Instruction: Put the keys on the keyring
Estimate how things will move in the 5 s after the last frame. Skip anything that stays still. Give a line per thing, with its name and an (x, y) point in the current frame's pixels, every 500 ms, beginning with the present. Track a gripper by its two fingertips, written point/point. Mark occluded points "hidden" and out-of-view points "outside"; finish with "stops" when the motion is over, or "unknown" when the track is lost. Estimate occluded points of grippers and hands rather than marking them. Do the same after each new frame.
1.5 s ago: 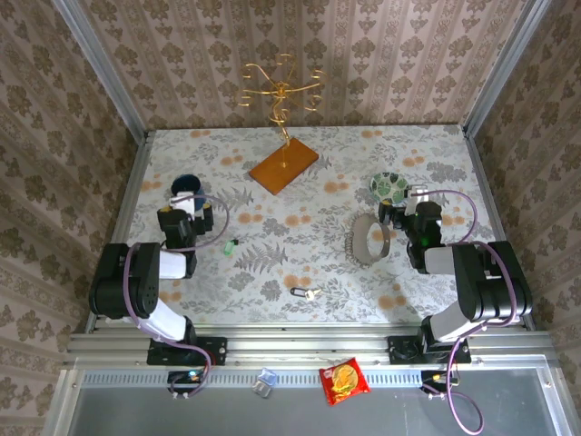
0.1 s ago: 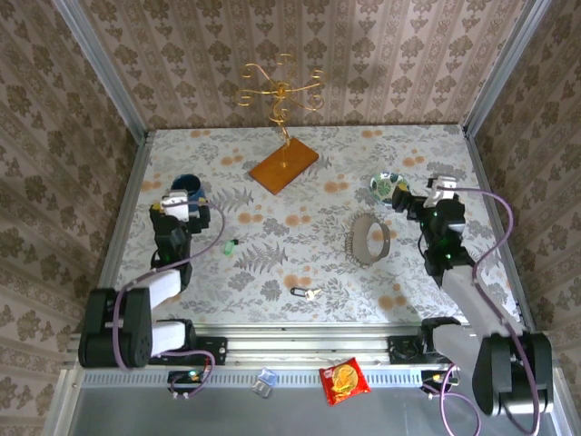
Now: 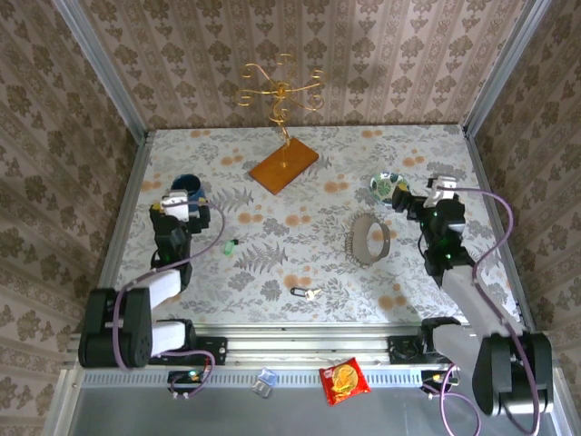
metal keyring plate with small rings: (369, 239) (369, 239) (369, 239) (369, 239) (369, 239) (368, 239) (358, 241) (342, 242) (321, 242) (312, 245) (310, 253)
robot's left gripper: (165, 202)/(199, 200) (193, 203)/(224, 203) (242, 219)/(269, 225) (247, 222)/(275, 229) (246, 221)/(274, 228) (245, 220)/(273, 226) (240, 196)/(270, 211) (264, 193)/(280, 214) (288, 208)/(295, 225) (303, 230)/(305, 239) (307, 238)/(307, 242)
robot's right gripper: (402, 186)/(436, 189) (404, 212)/(426, 224) (378, 254)/(389, 256) (367, 258)/(376, 259) (371, 261)/(375, 261) (373, 258)/(373, 258) (365, 225)/(365, 225) (333, 223)/(333, 223) (319, 228)/(320, 228) (310, 232)/(310, 232) (306, 238)/(306, 238)

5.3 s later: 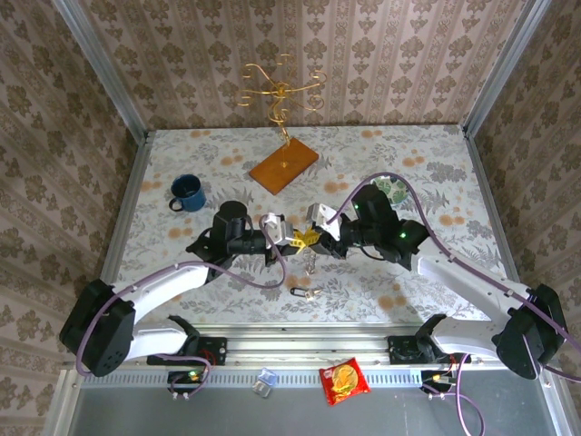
metal keyring plate with small rings: (310, 252) (311, 259) (312, 257) (312, 260) (311, 262) (313, 261) (315, 258) (315, 258) (318, 262) (320, 272) (320, 272)
robot's left gripper: (307, 242)/(307, 242) (310, 245)/(310, 246) (310, 244)/(310, 244) (311, 246)/(311, 246) (310, 243)/(311, 249) (309, 243)/(310, 249) (311, 247)/(311, 247) (313, 244)/(313, 245) (314, 244)/(314, 244) (310, 235)/(311, 239) (289, 220)/(297, 228)
robot's right gripper: (305, 242)/(306, 236) (317, 247)/(319, 235) (317, 250)/(318, 242) (314, 246)/(314, 246) (313, 247)/(313, 247) (314, 248)/(314, 247) (314, 251)/(314, 246) (318, 255)/(319, 247) (324, 246)/(327, 238) (332, 239)/(338, 231) (355, 243)/(364, 244)

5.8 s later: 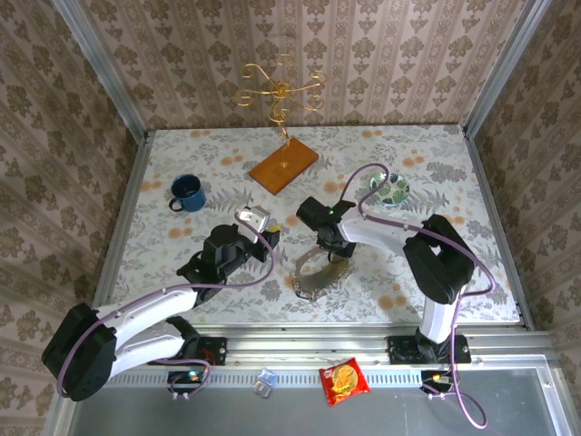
metal keyring plate with small rings: (320, 272) (321, 272) (321, 272) (320, 262) (314, 237) (297, 241) (291, 249) (290, 254) (287, 247) (287, 254) (288, 258)
robot's left gripper: (268, 220)/(278, 226) (268, 220)/(278, 226) (268, 220)/(278, 226) (266, 217)/(276, 223) (252, 191)/(262, 197) (272, 205)/(276, 212) (282, 221)/(283, 227) (284, 228)/(284, 234) stops
robot's right gripper: (335, 244)/(343, 247) (338, 248)/(342, 249) (341, 248)/(341, 249) (338, 237)/(338, 237) (315, 216)/(316, 216) (301, 224)/(302, 224) (293, 229)/(293, 229) (287, 225)/(287, 225) (285, 227)/(285, 227) (286, 232)/(286, 231) (284, 233)/(284, 228)

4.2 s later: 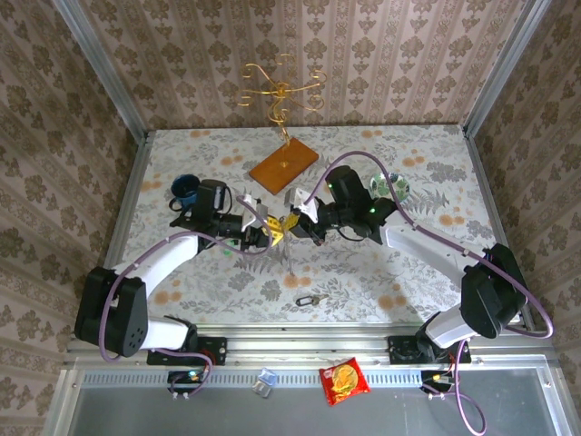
metal keyring plate with small rings: (287, 246) (288, 257) (288, 259) (285, 249) (285, 250) (287, 254) (282, 243) (275, 231) (271, 239) (270, 245) (264, 244)
robot's left gripper: (283, 230)/(283, 236) (283, 230)/(283, 234) (283, 230)/(283, 230) (284, 234)/(284, 234) (285, 235)/(285, 235) (285, 234)/(285, 235) (285, 227)/(285, 228) (274, 212)/(274, 212) (269, 219)/(269, 219) (265, 229)/(266, 228) (266, 236)/(267, 236)
robot's right gripper: (285, 228)/(285, 228) (285, 232)/(285, 232) (285, 233)/(286, 224) (300, 243)/(302, 232) (294, 243)/(295, 234) (290, 240)/(292, 232) (295, 242)/(296, 235) (276, 249)/(277, 244) (271, 233)/(273, 228) (270, 240)/(273, 233) (270, 241)/(273, 233)

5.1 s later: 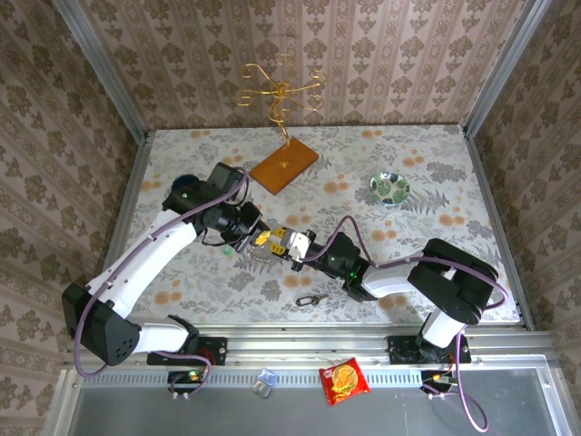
metal keyring plate with small rings: (263, 243) (266, 243) (268, 245) (271, 247) (286, 248) (282, 251) (286, 252) (290, 253) stops
robot's left gripper: (267, 236)/(267, 236) (267, 237)/(267, 237) (267, 239)/(267, 238) (239, 219)/(253, 205) (244, 216)/(257, 229) (273, 233)/(275, 244) (283, 238)/(284, 245) (286, 244)/(286, 250) stops
robot's right gripper: (270, 241)/(273, 234) (268, 241)/(271, 236) (266, 239)/(266, 238) (268, 240)/(269, 240) (285, 237)/(285, 237) (287, 242)/(287, 242) (287, 243)/(287, 243) (289, 247)/(289, 246) (294, 250)/(294, 239) (295, 250)/(296, 242) (292, 247)/(292, 247)

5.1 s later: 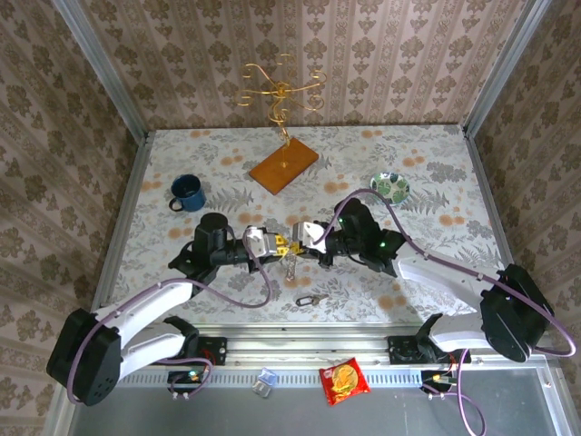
metal keyring plate with small rings: (291, 256) (290, 256) (289, 256) (284, 250) (281, 249) (281, 249) (281, 249) (281, 249) (281, 249) (281, 249) (281, 253)
robot's left gripper: (288, 243)/(289, 248) (288, 245)/(288, 246) (287, 246)/(287, 247) (283, 238)/(283, 238) (279, 238)/(279, 239) stops
robot's right gripper: (292, 249)/(292, 248) (290, 249)/(290, 249) (304, 247)/(309, 236) (318, 266)/(326, 263) (310, 299)/(321, 296) (309, 296)/(317, 294) (312, 297)/(318, 296) (310, 296)/(314, 295) (311, 296)/(314, 295) (313, 295)/(313, 295) (325, 269)/(325, 269)

